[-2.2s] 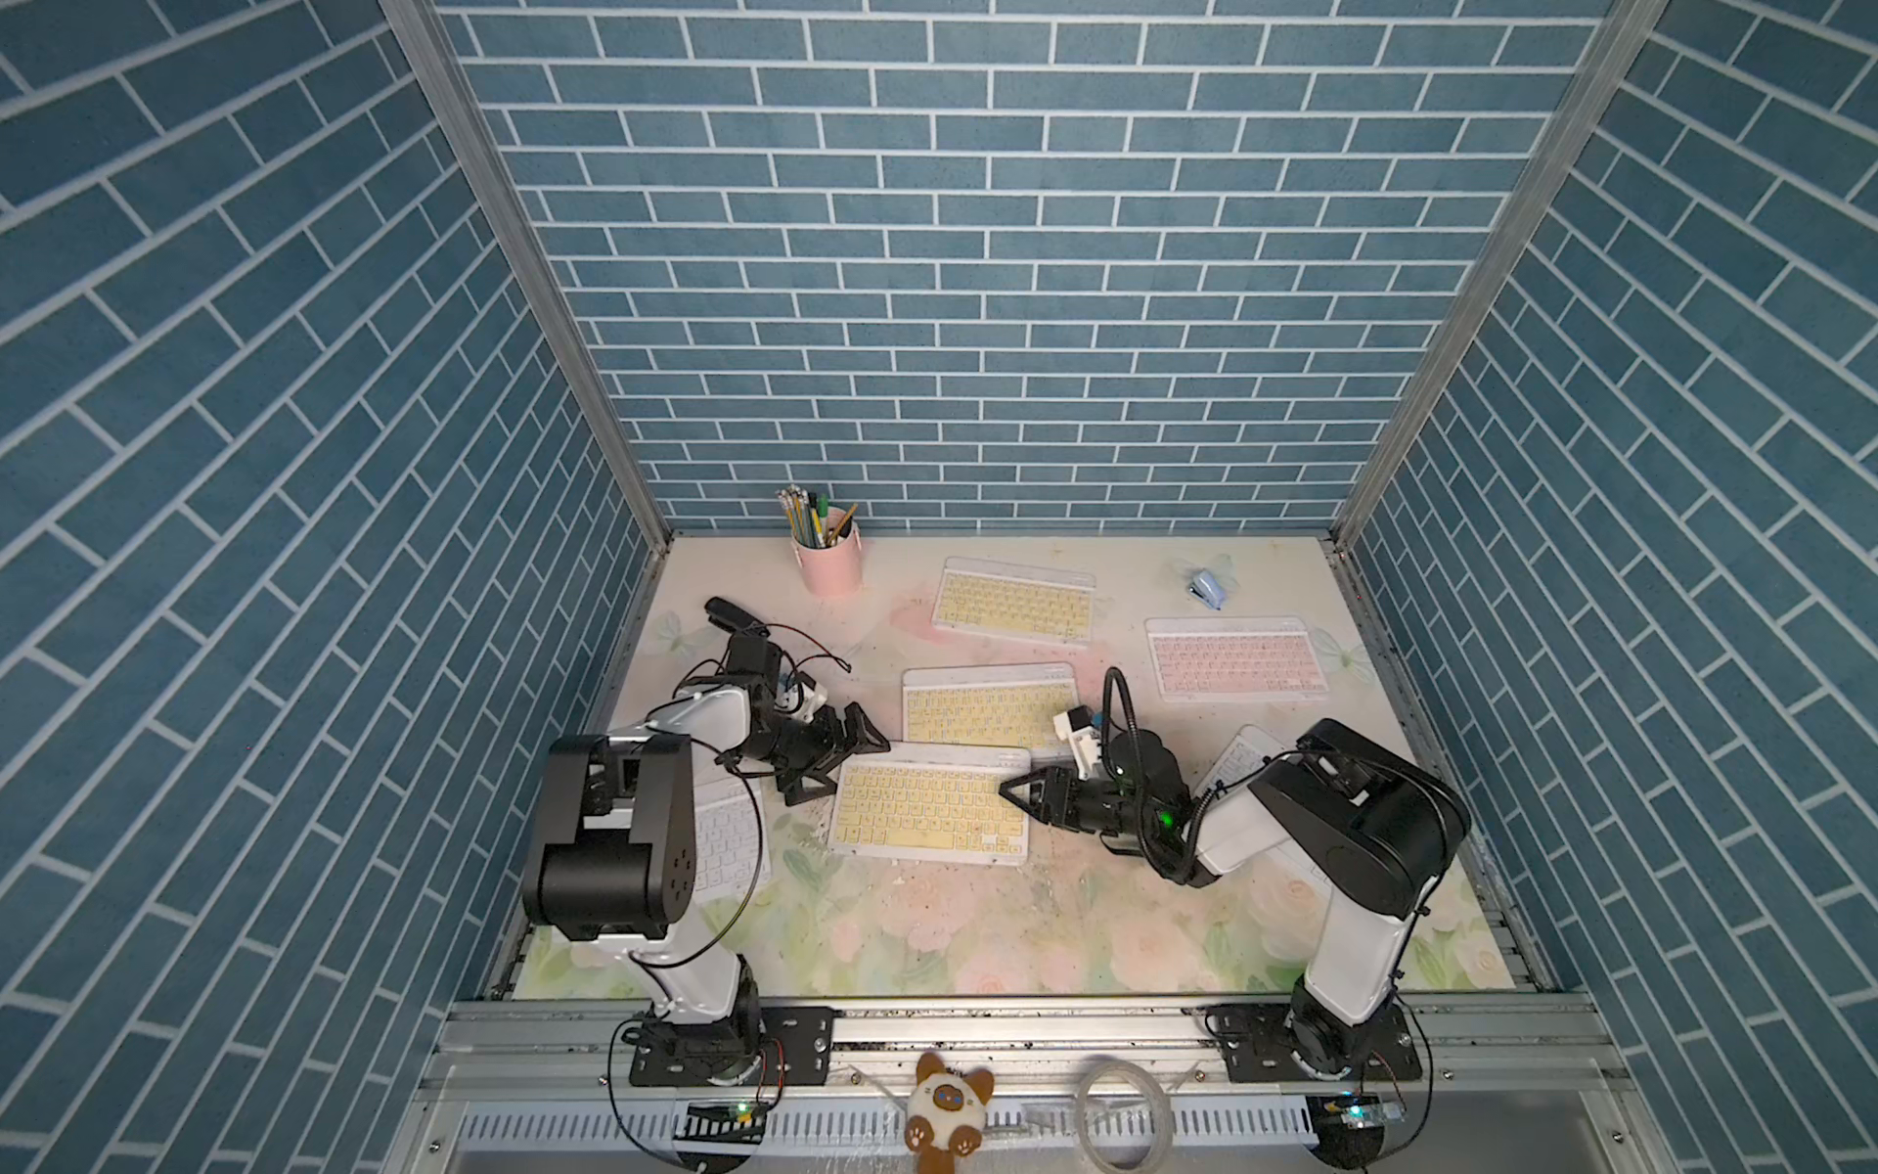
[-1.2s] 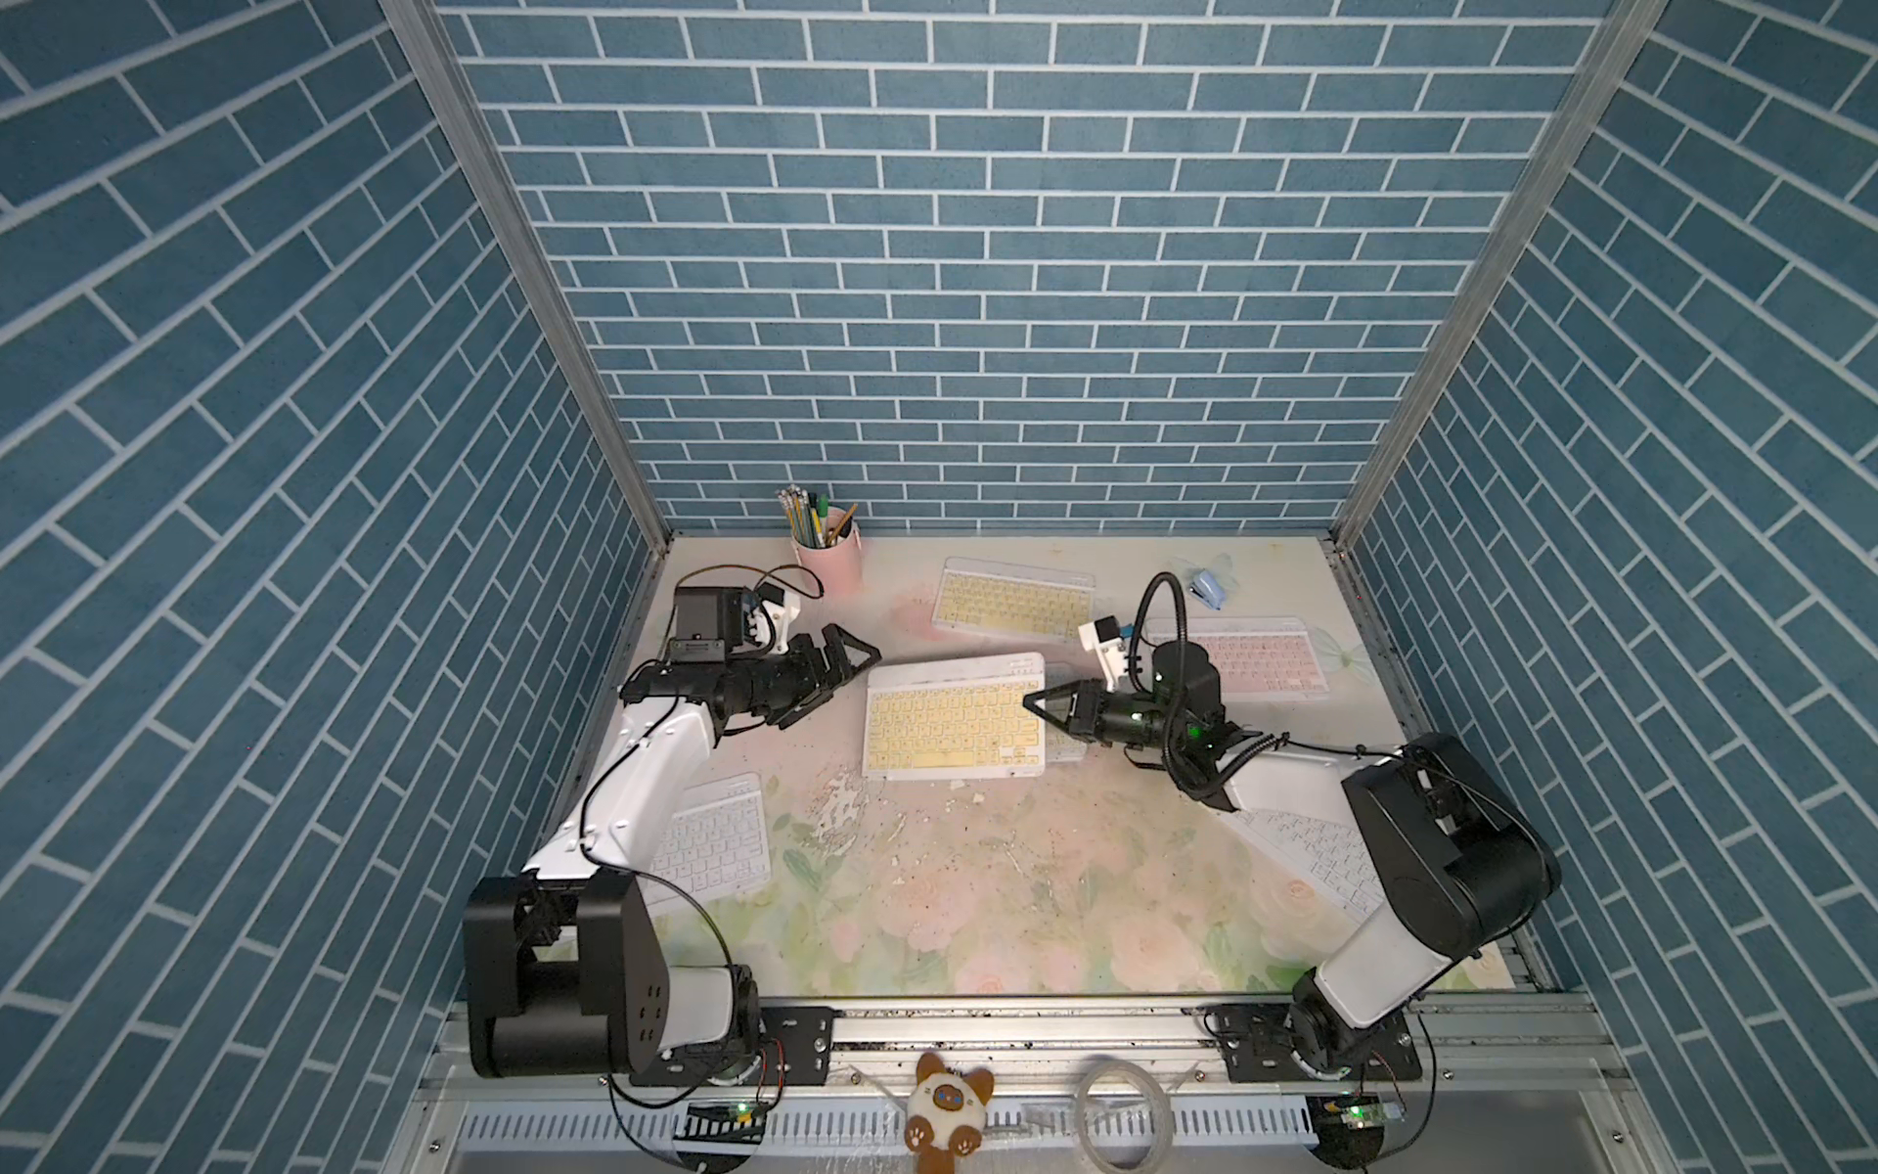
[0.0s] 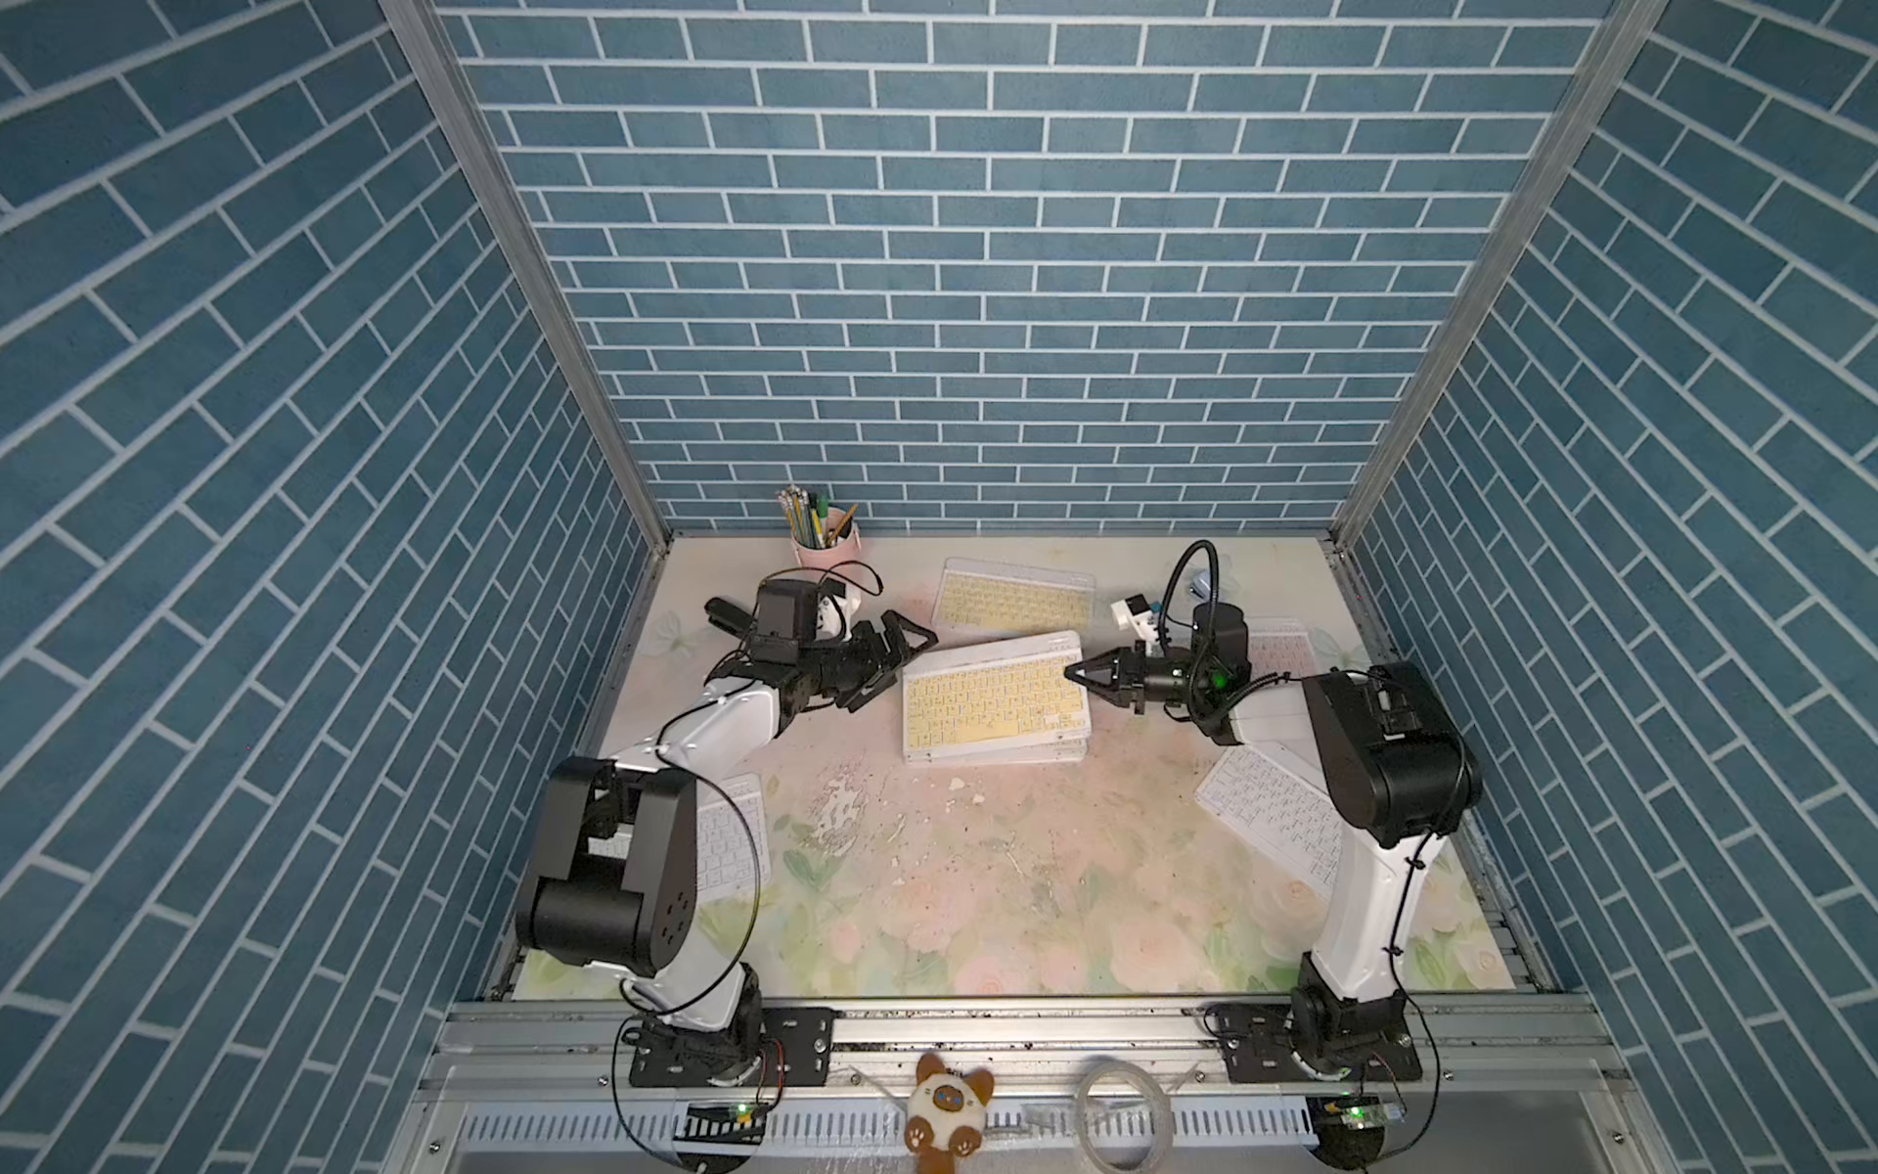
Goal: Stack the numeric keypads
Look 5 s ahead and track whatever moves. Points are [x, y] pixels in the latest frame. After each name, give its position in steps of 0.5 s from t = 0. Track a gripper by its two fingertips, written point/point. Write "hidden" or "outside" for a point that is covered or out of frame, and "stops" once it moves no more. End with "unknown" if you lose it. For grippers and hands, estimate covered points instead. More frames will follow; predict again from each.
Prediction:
robot's left gripper: [896, 674]/[934, 637] [901, 678]/[940, 642] [905, 676]/[944, 640] [909, 672]/[949, 637] [913, 674]/[953, 640] [918, 677]/[958, 643] [912, 681]/[956, 649] [891, 702]/[939, 668] stops
robot's right gripper: [1068, 670]/[1068, 671] [1068, 676]/[1069, 678] [1069, 678]/[1069, 680] [1069, 681]/[1071, 688] [1077, 692]/[1082, 701] [1085, 704]/[1095, 712] [1092, 689]/[1120, 702] [1059, 701]/[1116, 720] [1065, 690]/[1124, 708] [1054, 683]/[1114, 699] [1043, 677]/[1104, 690]

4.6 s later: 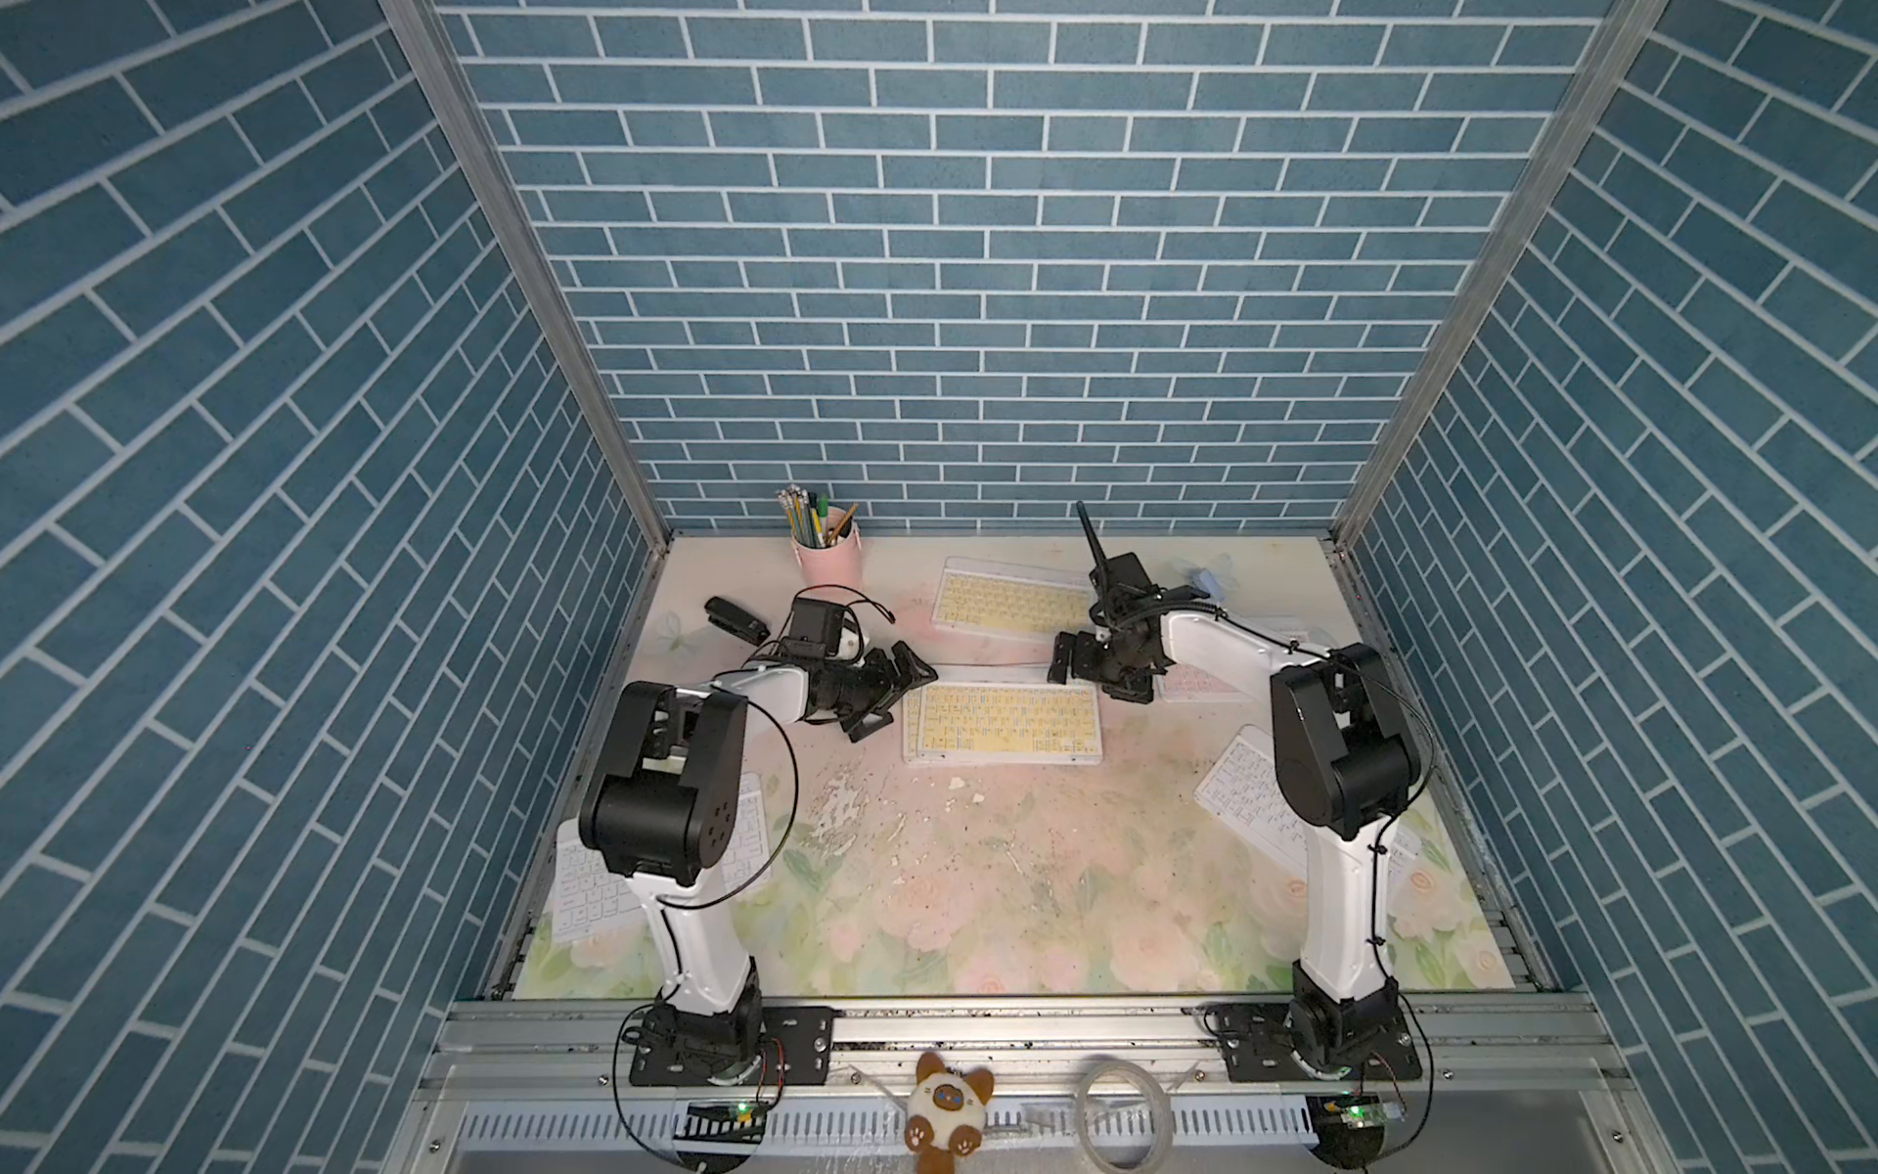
robot's left gripper: [892, 716]/[934, 676] [896, 711]/[937, 670] [899, 710]/[939, 669] [901, 710]/[941, 669] [901, 711]/[941, 670] [902, 711]/[942, 670] [903, 711]/[942, 669] [856, 684]/[906, 648] [654, 789]/[732, 751] [622, 848]/[692, 795] [648, 837]/[706, 778]

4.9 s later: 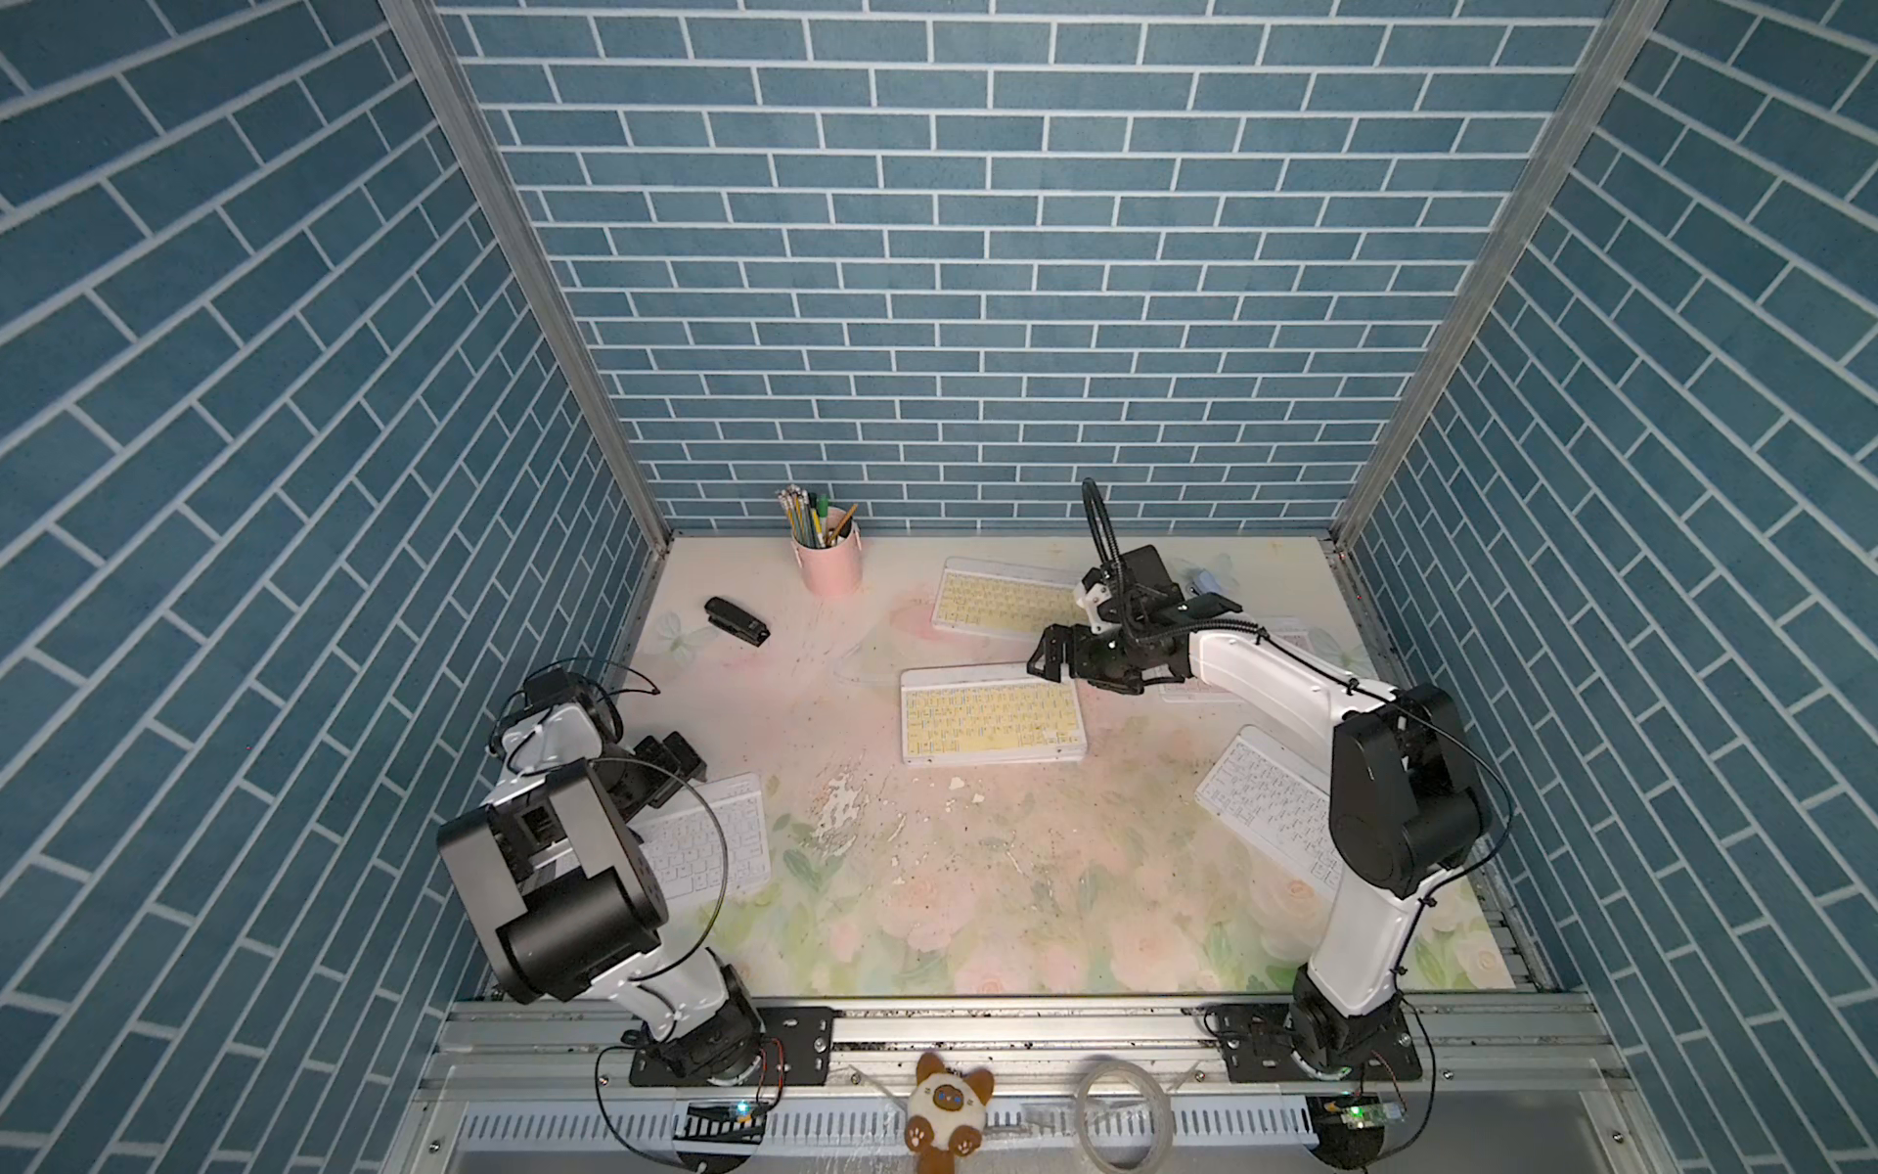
white keyboard: [663, 854] [664, 847] [666, 841] [671, 832] [675, 825] [675, 825] [675, 825] [675, 825] [677, 823] stops
robot's left gripper: [643, 837]/[702, 780] [660, 826]/[716, 769] [695, 801]/[753, 752] [742, 782]/[800, 736] [622, 809]/[683, 750] [571, 840]/[640, 785] [562, 843]/[632, 791] [569, 838]/[642, 792] [584, 825]/[654, 781] [603, 806]/[674, 768] [637, 794]/[708, 761]

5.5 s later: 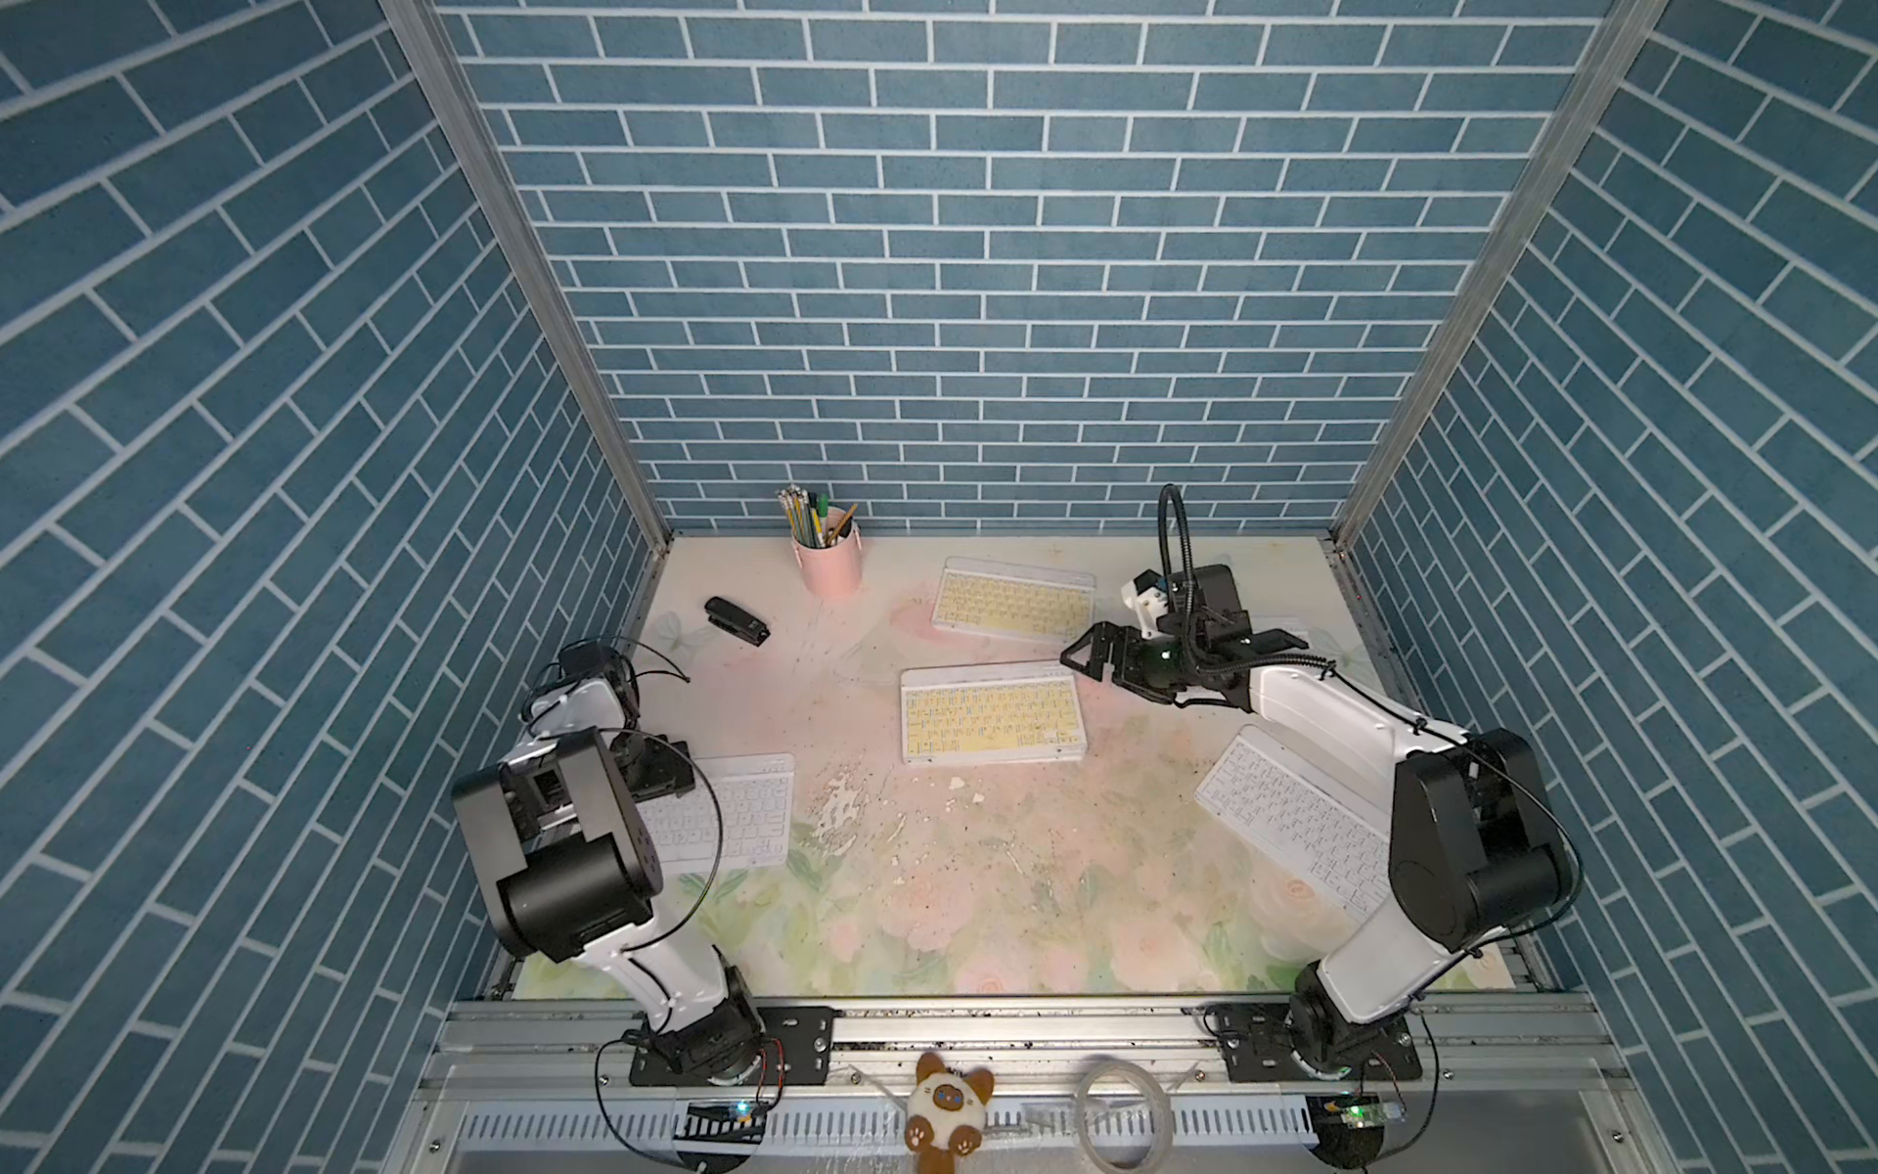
white keyboard: [690, 816] [690, 816] [690, 816] [690, 816] [704, 812] [735, 805] [758, 804] stops
robot's left gripper: [595, 818]/[675, 795] [602, 808]/[677, 785] [594, 812]/[666, 785] [590, 825]/[663, 799] [619, 805]/[693, 790] [645, 802]/[716, 785] [676, 788]/[740, 763] stops
robot's right gripper: [1066, 657]/[1114, 676] [1066, 657]/[1114, 676] [1070, 652]/[1117, 672] [1076, 653]/[1122, 677] [1086, 639]/[1130, 664] [1064, 649]/[1108, 671] [908, 686]/[955, 696] [844, 739]/[897, 753] [815, 750]/[872, 763] [809, 750]/[864, 765] [808, 730]/[855, 747]

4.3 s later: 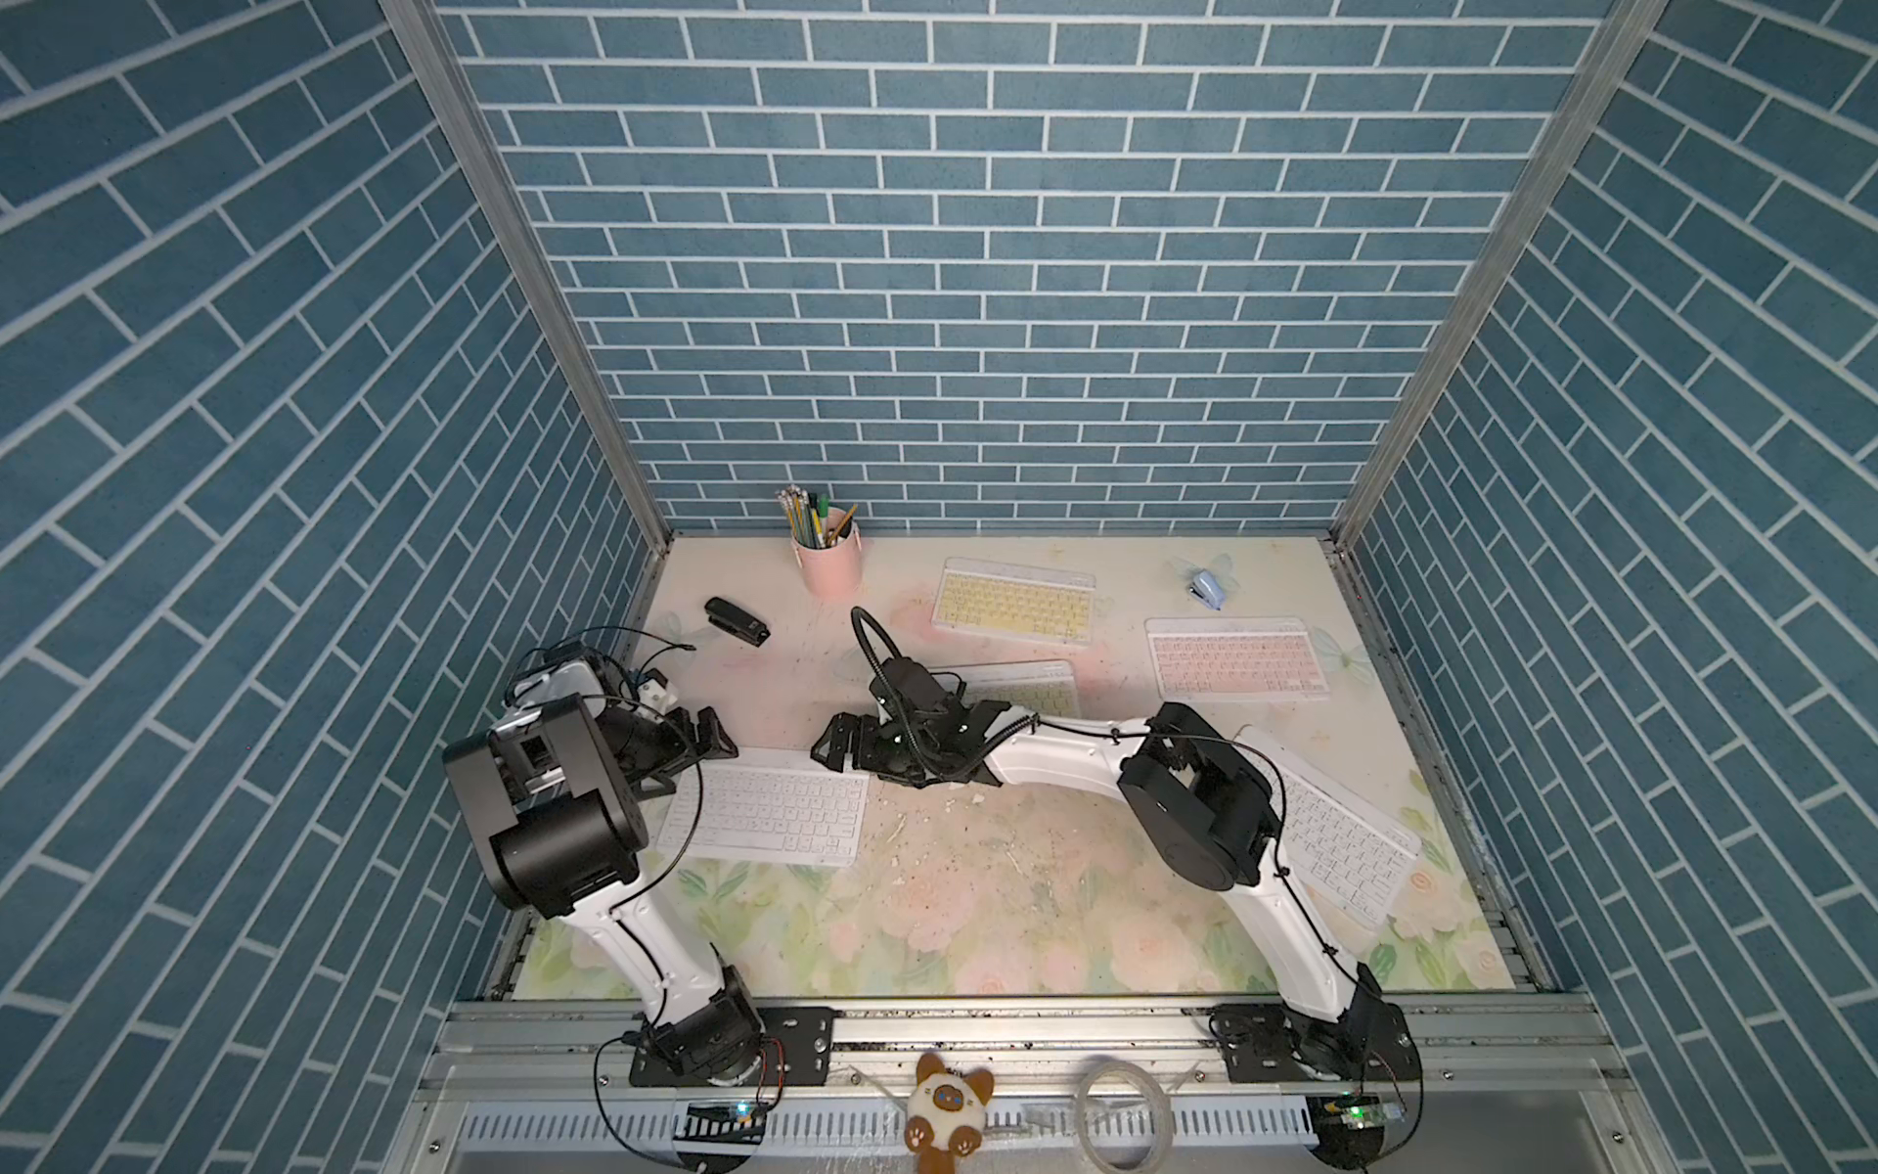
white keyboard: [763, 804] [757, 797] [750, 788] [739, 772] [731, 756] [736, 743] [759, 741] [776, 744] stops
robot's left gripper: [677, 787]/[736, 753] [676, 787]/[734, 752] [672, 785]/[727, 746] [670, 778]/[723, 740] [676, 760]/[719, 718] [684, 753]/[722, 710] [686, 751]/[723, 709] [707, 756]/[738, 711] [692, 755]/[728, 710] [663, 784]/[711, 737] [675, 783]/[718, 736]
robot's right gripper: [812, 754]/[870, 766] [808, 742]/[858, 759] [803, 712]/[846, 729] [788, 680]/[824, 693] [786, 657]/[816, 673] [787, 633]/[814, 657] [798, 614]/[819, 648] [765, 651]/[784, 690] [859, 629]/[892, 665] [809, 609]/[847, 636] [795, 662]/[838, 686]

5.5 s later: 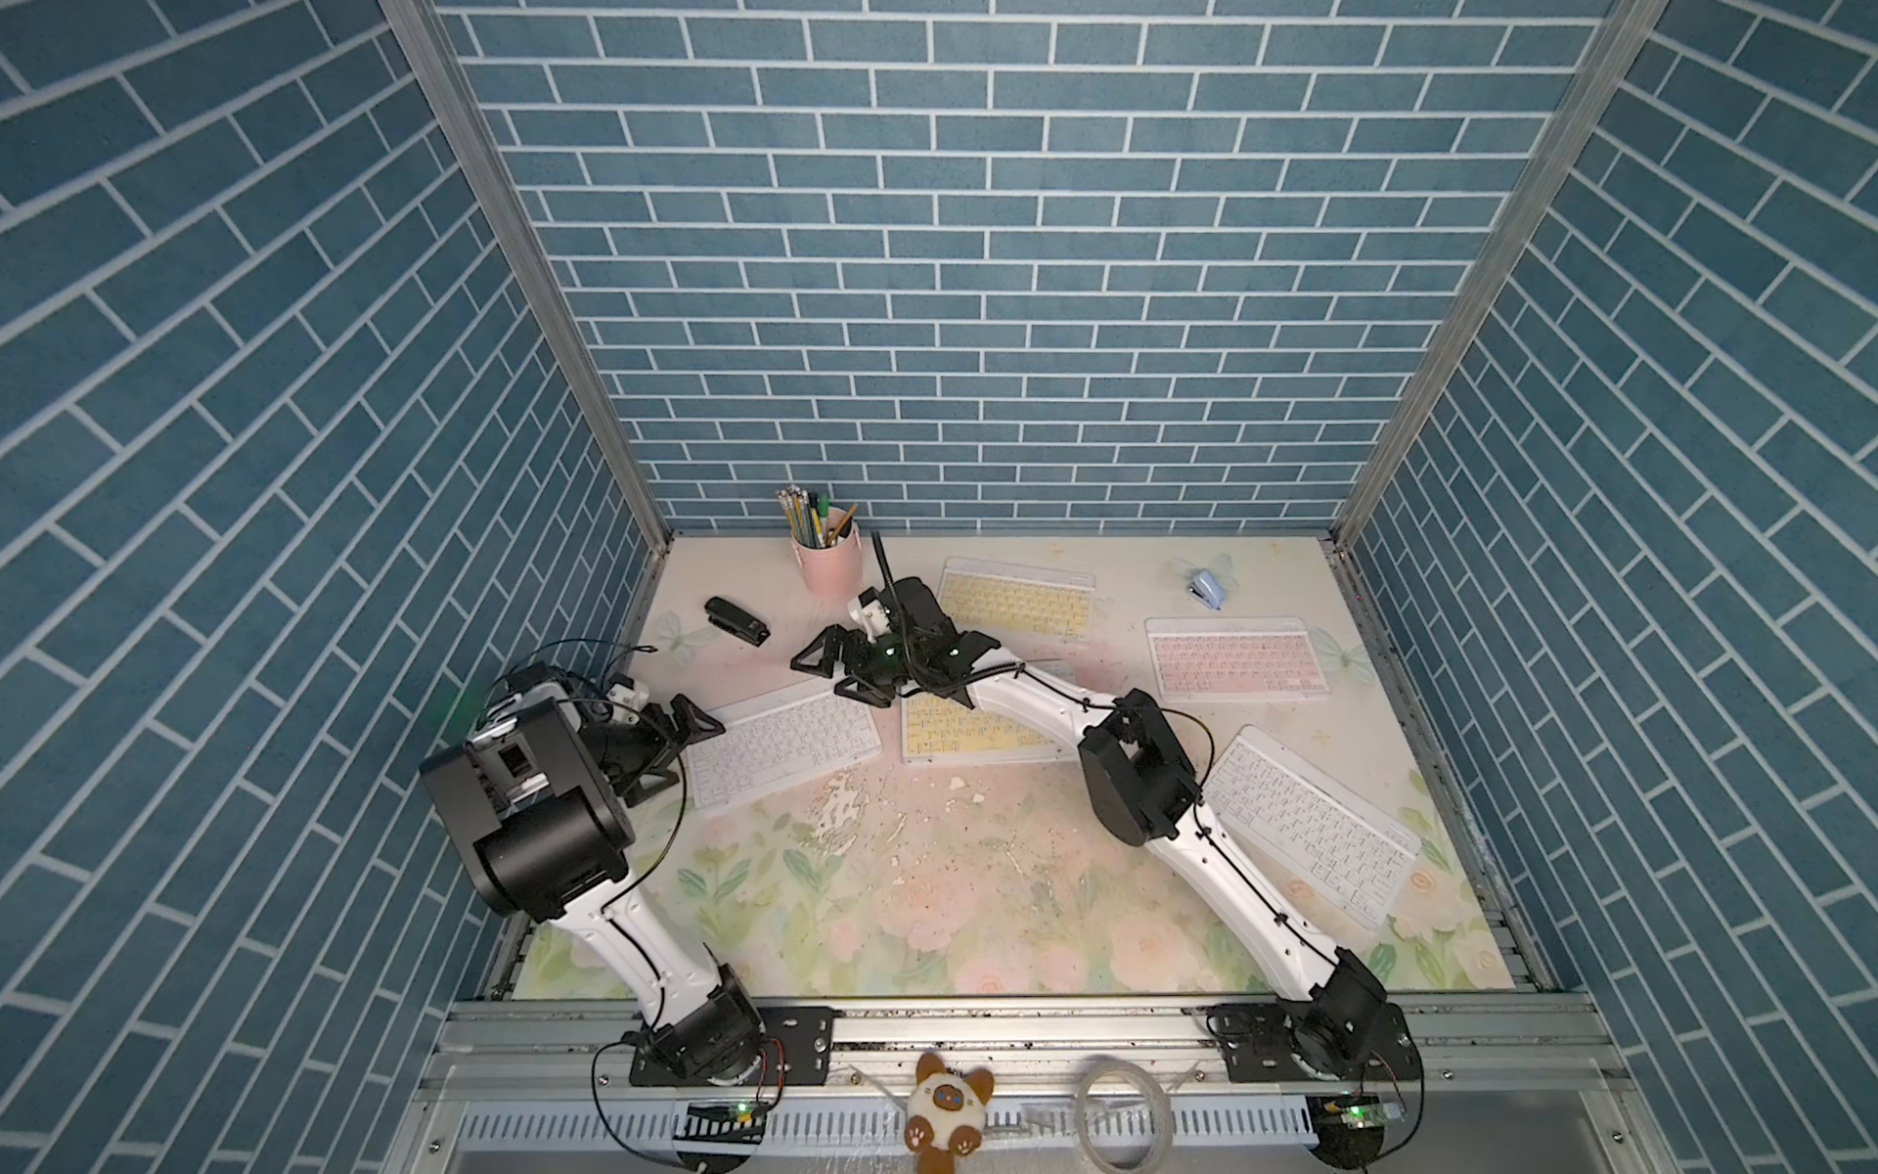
robot's right gripper: [792, 663]/[833, 687] [806, 648]/[845, 673] [804, 643]/[843, 668] [820, 645]/[860, 667] [839, 637]/[882, 657] [831, 638]/[877, 655] [821, 655]/[870, 666] [822, 663]/[876, 664] [817, 669]/[872, 669] [813, 674]/[869, 676] [802, 655]/[855, 662]

